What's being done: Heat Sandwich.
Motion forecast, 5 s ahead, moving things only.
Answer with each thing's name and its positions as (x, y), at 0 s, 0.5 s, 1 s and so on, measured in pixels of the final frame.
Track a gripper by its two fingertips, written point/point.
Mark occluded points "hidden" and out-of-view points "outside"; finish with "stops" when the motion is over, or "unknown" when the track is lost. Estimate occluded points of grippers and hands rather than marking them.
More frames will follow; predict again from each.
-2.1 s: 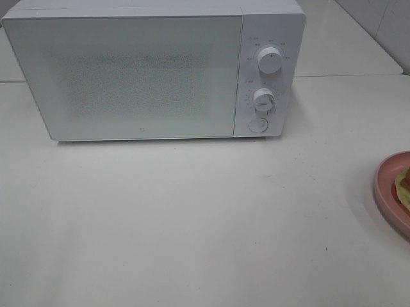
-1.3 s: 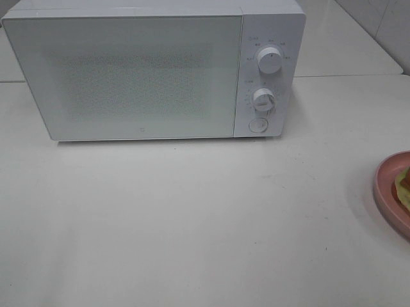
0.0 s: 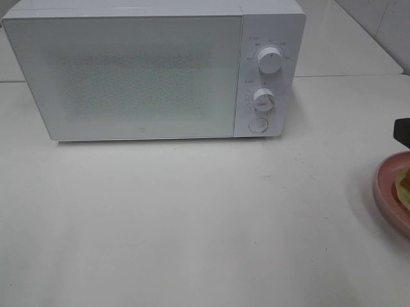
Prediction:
black robot gripper: (397, 127)/(401, 129) (348, 95)/(353, 98) (331, 101)/(336, 102) (294, 117)/(300, 117) (273, 127)/(279, 127) (275, 119)/(279, 122) (284, 122)/(286, 126) (289, 134)/(289, 140) (290, 136)/(290, 141) (280, 128)/(280, 133) (263, 127)/(263, 132)

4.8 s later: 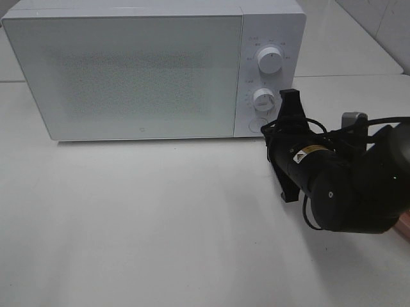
white microwave door: (131, 78) (131, 78) (131, 78) (131, 78) (130, 83) (102, 118) (74, 141) (69, 145) stops
black robot gripper: (265, 128)/(265, 133) (260, 127)/(260, 131) (259, 123)/(259, 128) (258, 123)/(258, 127) (256, 121)/(256, 126) (255, 121)/(255, 125) (255, 121)/(255, 125) (258, 124)/(258, 128) (260, 129)/(260, 134) (262, 144)/(264, 148) (271, 162)/(275, 166)

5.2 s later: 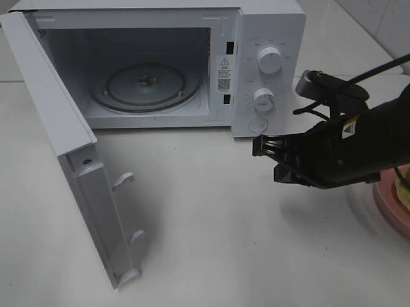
black robot gripper: (277, 170)/(282, 173) (311, 204)/(318, 204) (307, 227)/(343, 235) (340, 219)/(375, 218) (366, 215)/(403, 206) (364, 223)/(402, 208) (361, 230)/(402, 210) (388, 220)/(397, 211) (392, 219)/(399, 211) (396, 225)/(403, 217) (394, 224)/(400, 215)

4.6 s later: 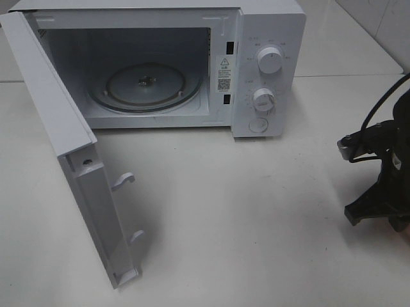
pink plate with sandwich: (409, 197) (406, 191) (402, 185) (398, 179) (363, 180) (328, 182) (292, 186) (260, 192) (250, 188) (245, 172) (253, 165)
black robot gripper: (397, 226)/(404, 219) (393, 223)/(399, 214) (389, 219)/(394, 210) (386, 216)/(389, 206) (361, 220)/(363, 209) (337, 225)/(337, 212) (315, 231)/(316, 218) (298, 237)/(299, 224) (290, 230)/(292, 217) (290, 207)/(293, 195) (303, 193)/(305, 182)

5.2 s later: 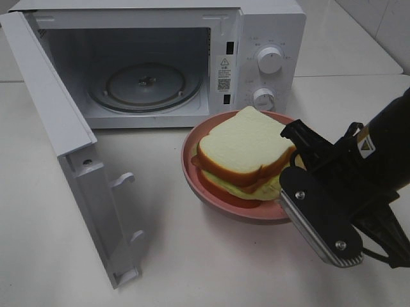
pink plate with sandwich: (254, 163) (232, 143) (195, 136) (167, 123) (152, 111) (141, 100) (136, 92) (140, 88) (143, 84) stops
black robot gripper: (306, 189)/(309, 178) (283, 167)/(286, 156) (243, 158)/(246, 147) (209, 142)/(211, 133) (188, 131)/(190, 122) (170, 121)/(172, 112) (159, 113)/(161, 105) (158, 110)/(160, 102) (157, 106)/(158, 98) (159, 114)/(156, 90) (172, 124)/(165, 90)

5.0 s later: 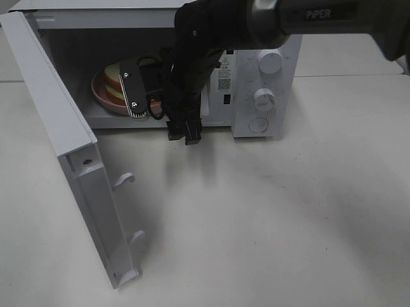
black robot gripper: (172, 124)/(165, 90) (192, 145)/(184, 99) (217, 167)/(211, 113) (242, 184)/(247, 126) (268, 191)/(293, 139) (329, 212)/(363, 160) outside outside outside outside outside

